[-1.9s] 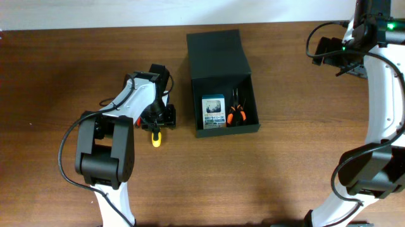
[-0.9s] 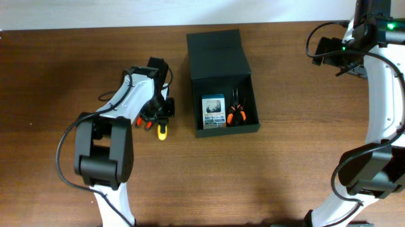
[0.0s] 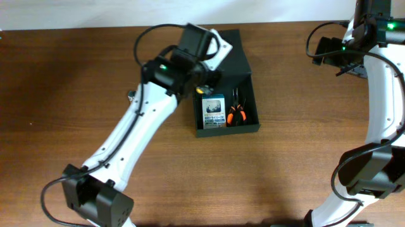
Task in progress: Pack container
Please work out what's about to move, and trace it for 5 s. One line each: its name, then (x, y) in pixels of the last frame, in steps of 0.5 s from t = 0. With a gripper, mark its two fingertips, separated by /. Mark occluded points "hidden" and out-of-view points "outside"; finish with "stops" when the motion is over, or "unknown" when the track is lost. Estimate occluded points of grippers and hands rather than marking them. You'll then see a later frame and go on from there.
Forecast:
yellow and black screwdriver: (204, 84) (225, 99) (238, 111) (234, 115) (231, 114) stops
small red-handled cutters: hidden (146, 116) (146, 116) (146, 116) (146, 116) (146, 116) (146, 116) (146, 116) (155, 112) (165, 94) (207, 94)
robot's left gripper: (214, 72)/(214, 73) (232, 93)/(233, 93) (242, 105)/(243, 105) (229, 105)/(247, 107) (188, 87)/(207, 90) (144, 107)/(161, 108) (151, 123)/(162, 124) (154, 127)/(154, 127) (155, 127)/(155, 127) (173, 102)/(173, 102) (213, 73)/(213, 73)

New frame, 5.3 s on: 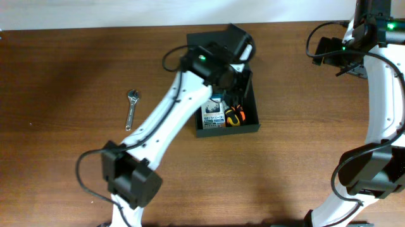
small red-handled cutters: (232, 93) hidden hidden hidden (240, 105) stops
robot's left gripper: (239, 85)/(239, 85) (244, 105)/(244, 105) (243, 109)/(247, 109) (229, 102)/(237, 101) (123, 85)/(141, 86) (109, 97)/(123, 96) (125, 89)/(127, 89) (122, 91)/(139, 91) (129, 96)/(144, 97) (130, 100)/(142, 101) (133, 99)/(139, 100)

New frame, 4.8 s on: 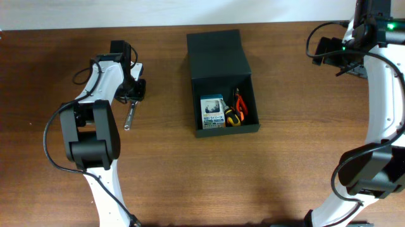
silver adjustable wrench: (131, 110) (129, 109) (128, 103) (132, 86) hidden hidden hidden (224, 91) stops
robot's left gripper: (132, 100)/(140, 100) (134, 99)/(138, 100) (133, 103)/(137, 103) (140, 79)/(144, 80) (211, 71)/(215, 73) (245, 87)/(245, 87) (229, 94)/(239, 99) (151, 48)/(185, 50) (160, 61)/(160, 61) (178, 72)/(178, 72) (195, 76)/(195, 76)
robot's right gripper: (316, 60)/(348, 69) (316, 60)/(348, 69) (316, 60)/(348, 69) (316, 60)/(348, 69) (316, 60)/(348, 69) (316, 60)/(348, 69) (316, 60)/(348, 69) (317, 50)/(350, 59) (310, 41)/(310, 41) (266, 61)/(266, 61) (261, 67)/(261, 67)

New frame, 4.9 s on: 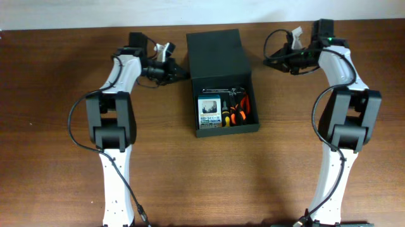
dark green box with hinged lid: (223, 84) (223, 82) (222, 69) (223, 66) (224, 69) (224, 80) (225, 90) (225, 100) (226, 110) stops
robot's left gripper: (190, 76)/(190, 76) (194, 76)/(194, 76) (197, 42)/(197, 42) (202, 40)/(202, 40) (205, 32)/(205, 32) (208, 52)/(208, 52) (198, 71)/(198, 71) (186, 65)/(197, 65) (182, 51)/(195, 54) (186, 56)/(199, 59) (196, 63)/(208, 66)
robot's right gripper: (264, 63)/(265, 63) (249, 71)/(249, 71) (247, 50)/(247, 50) (245, 49)/(245, 49) (251, 33)/(251, 33) (247, 54)/(247, 54) (265, 53)/(265, 53) (269, 89)/(269, 89) (240, 113)/(240, 113) (237, 133)/(237, 133) (232, 152)/(232, 152)

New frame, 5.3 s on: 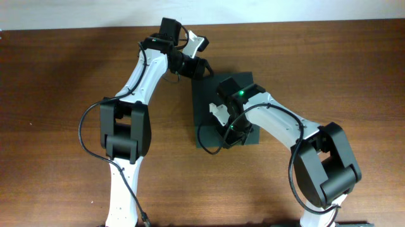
dark green box with hinged lid: (225, 110) (222, 99) (219, 91) (216, 87) (215, 84) (213, 84) (209, 84) stops
robot's left gripper: (203, 71)/(213, 74) (206, 71)/(215, 73) (198, 66)/(207, 69) (192, 63)/(204, 64) (144, 47)/(158, 41) (139, 60)/(157, 55) (128, 65)/(150, 61) (118, 68)/(141, 63) (78, 33)/(108, 32) (40, 25)/(91, 24) (41, 25)/(91, 24)
robot's right gripper: (226, 147)/(226, 146) (233, 130)/(233, 130) (219, 120)/(219, 120) (220, 112)/(220, 112) (270, 55)/(270, 55) (261, 83)/(261, 83) (239, 102)/(239, 102) (275, 80)/(275, 80) (339, 26)/(345, 26) (330, 48)/(381, 45) (328, 47)/(378, 44)

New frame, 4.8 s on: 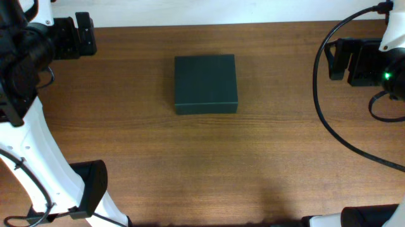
robot's left gripper: (41, 25)/(91, 24) (41, 26)/(91, 24) (40, 26)/(91, 24) (40, 26)/(91, 24) (40, 26)/(91, 24) (40, 26)/(91, 24) (12, 19)/(70, 16) (78, 130)/(118, 126) (94, 147)/(129, 143) stops
robot's right gripper: (329, 47)/(379, 45) (353, 35)/outside (324, 121)/(366, 126) (307, 135)/(341, 140) stops

